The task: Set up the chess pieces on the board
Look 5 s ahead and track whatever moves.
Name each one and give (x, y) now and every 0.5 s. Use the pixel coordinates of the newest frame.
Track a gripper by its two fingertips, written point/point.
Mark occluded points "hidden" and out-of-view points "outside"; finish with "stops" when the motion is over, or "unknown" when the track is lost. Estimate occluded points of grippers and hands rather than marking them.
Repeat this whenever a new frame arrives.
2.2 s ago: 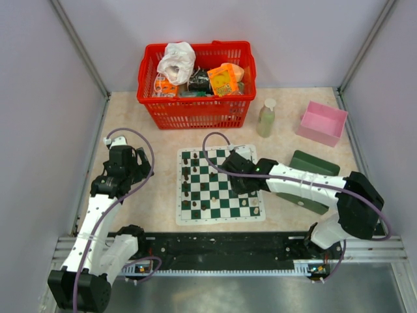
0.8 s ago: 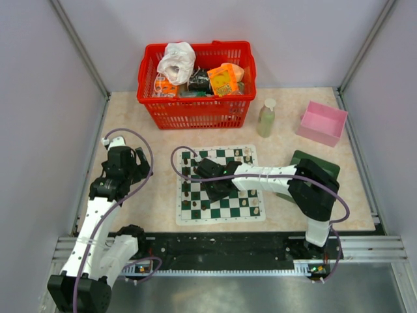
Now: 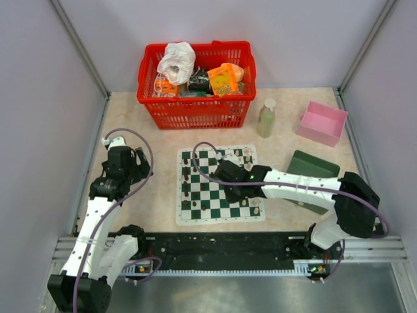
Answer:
robot's right gripper: (228, 198)/(229, 198) (243, 208)/(245, 207) (244, 209)/(246, 209) (245, 211)/(247, 210) (236, 204)/(243, 202) (212, 174)/(220, 171) (209, 162)/(216, 160) (207, 160)/(214, 158) (211, 161)/(213, 161) (207, 158)/(209, 158) (198, 168)/(199, 168)

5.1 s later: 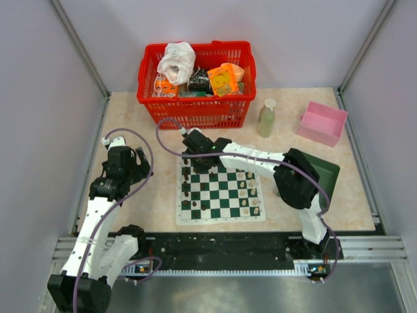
robot's right gripper: (196, 170)/(198, 169) (195, 176)/(197, 175) (196, 179)/(197, 178) (195, 179)/(197, 178) (194, 178)/(196, 177) (194, 177)/(196, 176) (193, 179)/(197, 177) (190, 168)/(199, 164) (199, 180)/(206, 177) (200, 186)/(206, 183) (201, 185)/(206, 183)

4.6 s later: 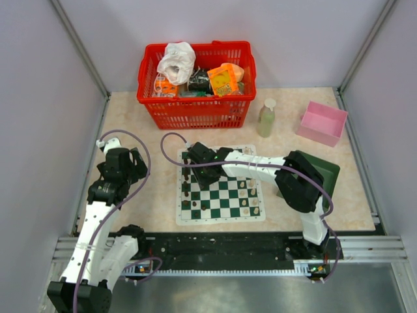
dark chess rook: (203, 186) (203, 186) (203, 186) (203, 186) (203, 186) hidden hidden hidden hidden hidden (184, 155)
robot's right gripper: (201, 186)/(206, 183) (201, 185)/(206, 183) (200, 186)/(205, 184) (200, 187)/(205, 185) (199, 186)/(204, 184) (201, 185)/(203, 183) (200, 179)/(202, 178) (187, 158)/(190, 157) (182, 153)/(184, 152) (182, 146)/(184, 145) (183, 150)/(185, 149)

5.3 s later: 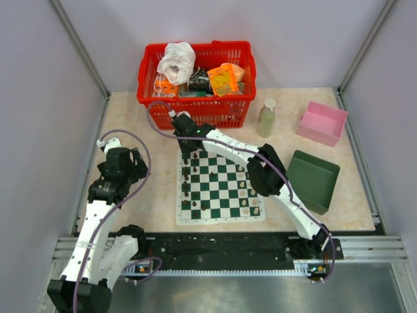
dark chess pawn: (212, 175) (212, 175) (212, 175) (212, 175) (212, 175) (212, 175) (212, 175) (210, 175) (202, 177) (198, 185) (195, 186)
robot's right gripper: (184, 151)/(186, 150) (184, 153)/(187, 152) (180, 150)/(185, 148) (190, 143)/(196, 141) (209, 166)/(216, 164) (209, 171)/(215, 169) (211, 173)/(214, 171) (212, 173)/(213, 172) (200, 175)/(202, 174) (197, 183)/(198, 182) (195, 185)/(197, 184)

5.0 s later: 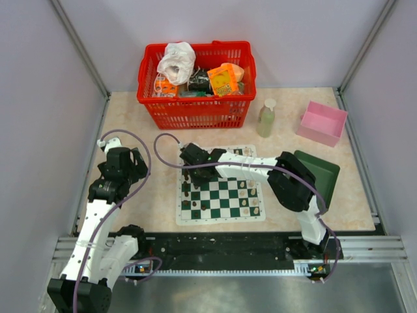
dark chess rook: (203, 207) (203, 207) (203, 207) (203, 207) (203, 207) (203, 207) (203, 207) (196, 206) (186, 213) stops
robot's left gripper: (122, 178)/(143, 168) (122, 178)/(143, 168) (122, 178)/(143, 168) (122, 178)/(143, 168) (122, 178)/(143, 168) (122, 178)/(143, 168) (122, 178)/(143, 168) (116, 180)/(137, 168) (106, 185)/(126, 170) stops
robot's right gripper: (195, 185)/(197, 184) (190, 183)/(196, 180) (201, 188)/(209, 184) (199, 203)/(206, 199) (200, 206)/(206, 202) (201, 206)/(205, 203) (203, 207)/(205, 206) (195, 204)/(197, 203) (184, 213)/(186, 212) stops

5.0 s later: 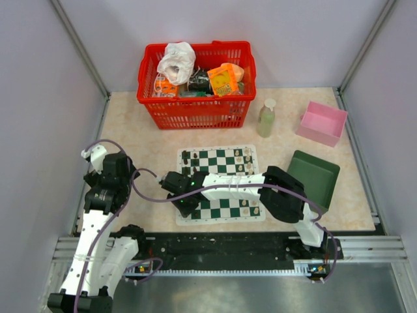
robot's right gripper: (184, 215)/(186, 213) (183, 216)/(189, 210) (184, 201)/(191, 195) (193, 200)/(198, 197) (193, 203)/(198, 200) (193, 202)/(196, 200) (194, 202)/(196, 201) (195, 202)/(197, 200) (194, 202)/(197, 201) (193, 201)/(199, 197) (238, 158)/(260, 157)

